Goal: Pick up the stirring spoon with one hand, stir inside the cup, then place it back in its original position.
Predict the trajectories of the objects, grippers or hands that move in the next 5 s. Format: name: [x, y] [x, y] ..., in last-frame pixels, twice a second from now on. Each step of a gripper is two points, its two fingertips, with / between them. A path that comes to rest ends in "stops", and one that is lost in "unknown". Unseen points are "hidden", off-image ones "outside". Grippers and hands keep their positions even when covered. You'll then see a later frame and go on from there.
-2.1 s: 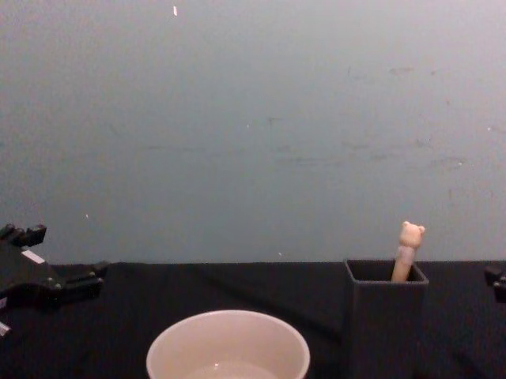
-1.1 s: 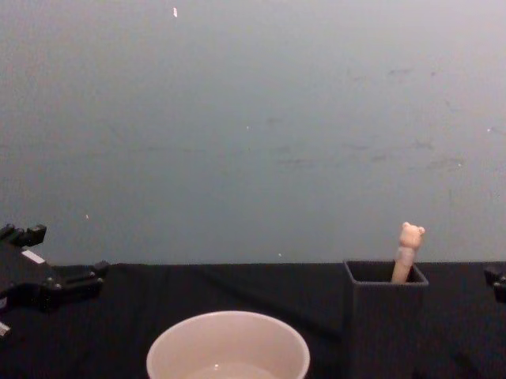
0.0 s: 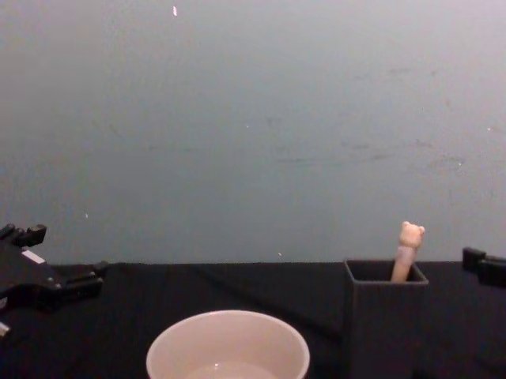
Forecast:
metal spoon with bear-shaped handle: [393, 305] [393, 305] [393, 305] [393, 305] [393, 305] [392, 304] [393, 259] [395, 183] [356, 136] [271, 200] [257, 243]
robot's right gripper: [469, 259]/outside [412, 263]/[461, 247] [375, 252]/[423, 239] [372, 252]/[421, 239] [380, 249]/[413, 240] [394, 246]/[405, 243] [391, 222]/[402, 220] [407, 113]/[417, 112] [365, 66]/[376, 64] [272, 134]/[283, 127] [234, 215]/[244, 205]

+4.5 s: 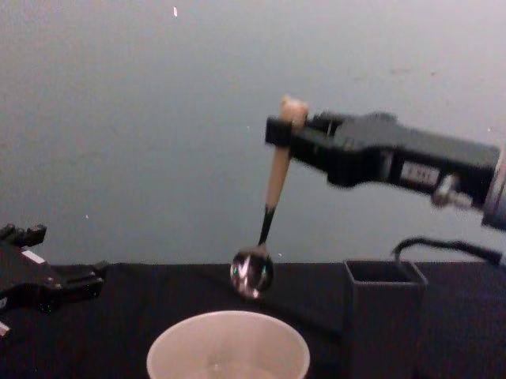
metal spoon with bear-shaped handle: [271, 200] [257, 243] [243, 287] [245, 311] [257, 321] [238, 326] [237, 318] [259, 307] [258, 326] [225, 322] [233, 313]
robot's right gripper: [272, 134]/[283, 127] [234, 215]/[244, 205] [224, 253]/[233, 242] [233, 259]/[243, 248] [261, 261]/[270, 249] [225, 281]/[235, 268] [232, 251]/[243, 241] [252, 250]/[262, 240] [255, 271]/[265, 258] [209, 276]/[220, 263] [225, 258]/[236, 247]

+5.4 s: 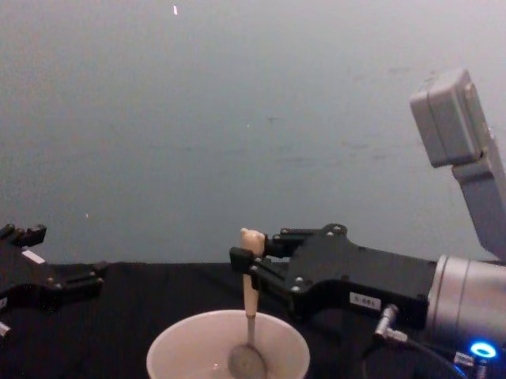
metal spoon with bear-shaped handle: [250, 307] [260, 326] [220, 342] [234, 332] [249, 322] [263, 312] [236, 338] [207, 317] [235, 306] [241, 306] [241, 295]
robot's right gripper: [239, 256]/[249, 244] [250, 273]/[259, 260] [208, 286]/[218, 272] [223, 260]/[234, 249] [237, 258]/[248, 247] [255, 259]/[265, 248] [227, 279]/[238, 266] [198, 261]/[211, 250] [227, 252]/[239, 243] [235, 253]/[247, 245] [235, 237]/[246, 229]

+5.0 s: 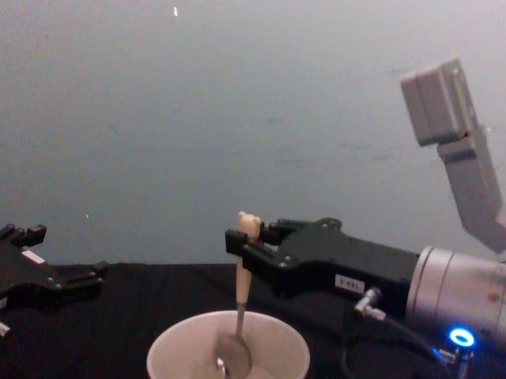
metal spoon with bear-shaped handle: [241, 295] [266, 202] [342, 137] [361, 179] [379, 221] [390, 263] [392, 283] [393, 296] [393, 300] [396, 301] [398, 303]
robot's right gripper: [235, 237]/[246, 229] [270, 134]/[282, 129] [351, 69]/[363, 66] [392, 104]/[405, 101] [390, 158]/[402, 154] [392, 202]/[405, 199] [395, 224]/[408, 222] [396, 241]/[409, 238] [395, 243]/[408, 240] [380, 243]/[418, 237] [370, 245]/[429, 235]

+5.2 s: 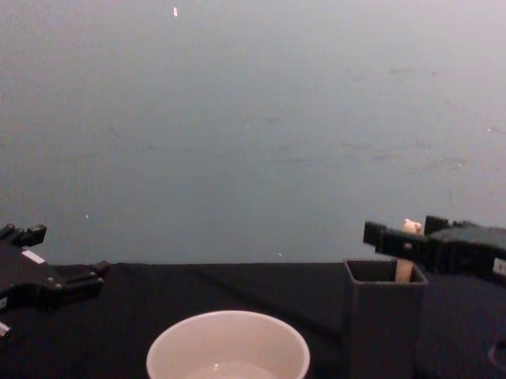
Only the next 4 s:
robot's right gripper: [372, 233]/[430, 225] [432, 156]/[495, 155] [451, 264]/outside [447, 295]/outside stops

